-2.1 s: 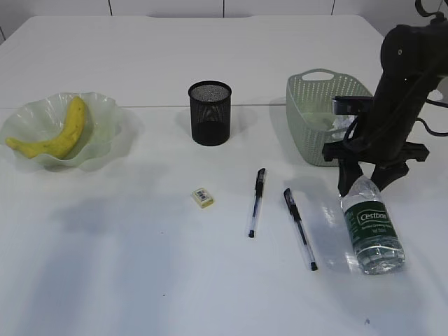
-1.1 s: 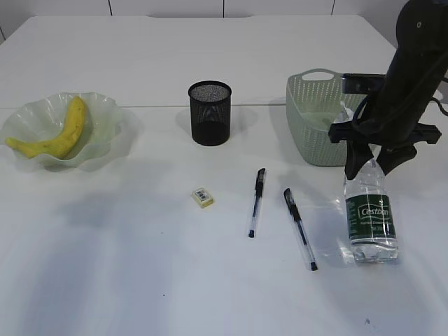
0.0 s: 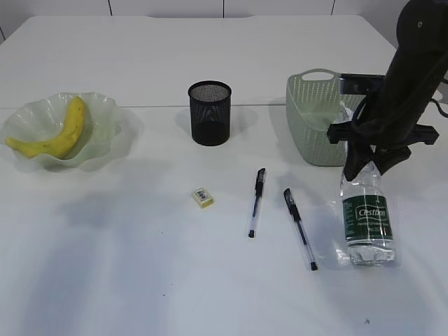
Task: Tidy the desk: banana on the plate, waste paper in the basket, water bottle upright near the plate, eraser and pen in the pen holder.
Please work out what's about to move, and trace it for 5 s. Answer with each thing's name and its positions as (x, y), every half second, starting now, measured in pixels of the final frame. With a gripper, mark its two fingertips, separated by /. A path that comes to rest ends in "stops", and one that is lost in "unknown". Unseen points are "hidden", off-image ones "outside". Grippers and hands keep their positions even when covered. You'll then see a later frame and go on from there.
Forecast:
clear water bottle with green label: (367, 210) (373, 185) (379, 160) (336, 140) (330, 113) (280, 92) (240, 66) (217, 53) (215, 59) stops
robot's right gripper: (353, 178)/(368, 177) (358, 158)/(373, 158) (363, 129)/(379, 128) (319, 104)/(334, 101) (314, 78)/(328, 75) (265, 56)/(277, 53) (230, 15)/(239, 13) outside outside stops

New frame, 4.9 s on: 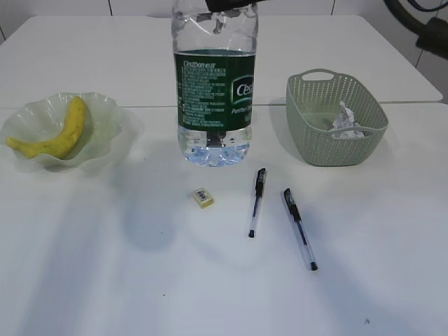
clear water bottle with green label: (214, 58) (214, 55) (214, 52) (214, 50) (215, 49) (213, 50) (203, 60) (182, 70) (172, 75) stops
robot's left gripper: outside outside (41, 38)/(67, 41) (130, 50)/(145, 63) (162, 82)/(175, 104) (162, 63)/(179, 79) (175, 68)/(187, 88) (180, 67)/(185, 82) (183, 79)/(186, 94) (184, 80)/(186, 93) (184, 84)/(187, 95)
robot's right gripper: outside outside outside outside outside outside outside (161, 4)/outside (155, 9)/(163, 3) (152, 5)/(160, 0) (155, 9)/(162, 4)

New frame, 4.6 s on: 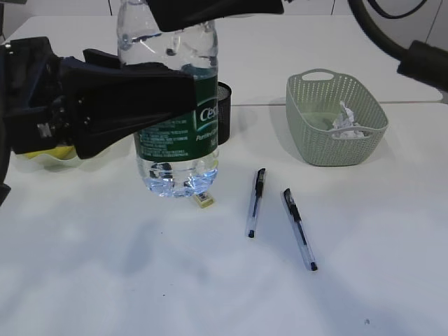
clear water bottle with green label: (170, 76) (172, 79) (174, 85) (174, 87) (166, 81) (146, 70) (118, 59) (92, 48) (95, 53) (112, 83) (118, 119)
robot's left gripper: (184, 80)/(186, 93) (184, 85)/(188, 96) (184, 87)/(189, 101) (183, 96)/(191, 112) (176, 88)/(187, 102) (156, 78)/(168, 89) (110, 58)/(124, 68) (100, 41)/(116, 51) (105, 41)/(122, 52) (119, 84)/(136, 94) (121, 119)/(138, 128)
robot's right gripper: (152, 5)/(160, 0) (156, 11)/(164, 5) (158, 23)/(169, 12) (174, 47)/(187, 32) (191, 64)/(204, 42) (256, 101)/(274, 79) (329, 110)/(358, 88) (330, 110)/(359, 89) (330, 110)/(359, 89) (330, 110)/(359, 89) (323, 111)/(353, 91)

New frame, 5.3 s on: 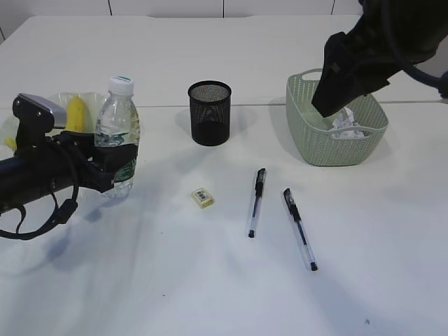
clear water bottle with green label: (118, 139) (116, 149) (121, 144) (122, 145) (124, 146) (125, 146) (125, 146) (115, 154) (113, 159) stops
robot's left gripper: (122, 137)/(138, 146) (121, 146)/(138, 153) (126, 144)/(142, 151) (127, 144)/(145, 152) (127, 145)/(146, 154) (126, 144)/(148, 155) (127, 145)/(149, 156) (124, 154)/(149, 167) (117, 152)/(145, 168) (109, 126)/(139, 143) (92, 79)/(127, 98)

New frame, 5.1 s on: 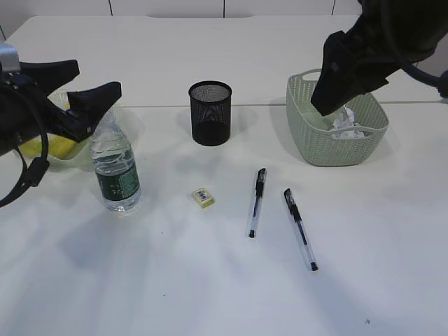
robot's left gripper: (86, 65)/(122, 85) (71, 64)/(105, 79) outside/(39, 73) outside outside outside outside outside outside outside outside
robot's right gripper: (322, 109)/(352, 90) (322, 109)/(352, 90) (322, 109)/(351, 89) (322, 109)/(351, 89) (322, 109)/(351, 89) (313, 107)/(347, 94) (268, 104)/(298, 96) (201, 134)/(230, 123) (179, 174)/(206, 163) (190, 199)/(216, 187) (189, 205)/(214, 193)

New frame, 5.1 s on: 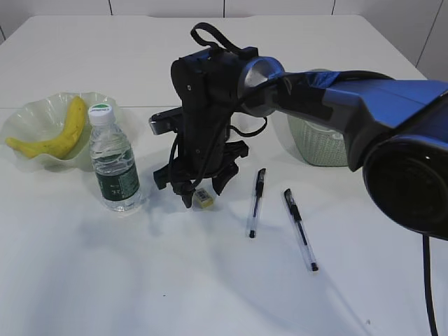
small yellow eraser: (202, 197) (202, 197) (202, 197) (203, 198) (201, 194) (195, 159) (201, 113) (232, 68) hidden hidden hidden
robot's right gripper: (187, 203)/(212, 192) (189, 207)/(214, 195) (190, 211)/(214, 200) (197, 209)/(208, 203) (197, 207)/(206, 203) (182, 167)/(191, 163) (191, 116)/(200, 113) (235, 71)/(244, 69) (224, 60)/(232, 58) (217, 75)/(225, 73) (212, 73)/(220, 71)

